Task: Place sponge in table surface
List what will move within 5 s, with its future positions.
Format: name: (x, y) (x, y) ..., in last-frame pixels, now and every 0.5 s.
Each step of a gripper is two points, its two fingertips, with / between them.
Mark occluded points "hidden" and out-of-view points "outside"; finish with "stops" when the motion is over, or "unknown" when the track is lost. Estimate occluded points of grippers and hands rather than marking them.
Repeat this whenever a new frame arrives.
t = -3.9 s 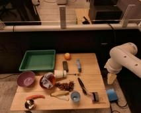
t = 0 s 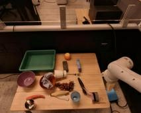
robot's right gripper: (108, 89)/(100, 73) (108, 90)/(99, 75) (108, 91)/(99, 77) (106, 87)/(97, 73) (101, 80)/(91, 68) (96, 75)/(85, 65) (93, 71)/(81, 64) (90, 69)/(77, 62) (87, 68)/(75, 63) (86, 68)/(73, 64) (85, 67)/(73, 64)

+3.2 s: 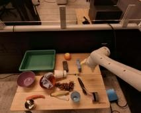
robot's right gripper: (91, 70)/(79, 63) (89, 68)/(76, 62) (86, 68)/(74, 64) (85, 67)/(73, 64) (85, 67)/(73, 64) (85, 68)/(73, 65) (85, 68)/(73, 65) (85, 69)/(73, 66) (85, 70)/(73, 67) stops

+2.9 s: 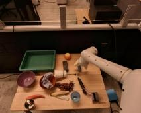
blue sponge: (79, 66) (79, 66) (79, 66) (80, 66) (80, 66) (80, 66) (81, 66) (81, 66) stops
robot's right gripper: (85, 68)/(73, 65) (85, 69)/(73, 66) (85, 69)/(73, 66) (85, 70)/(73, 67) (85, 70)/(73, 67) (85, 70)/(73, 68) (84, 70)/(74, 68) (83, 70)/(76, 68) (82, 70)/(77, 69) (81, 69)/(80, 69) (81, 70)/(80, 69)

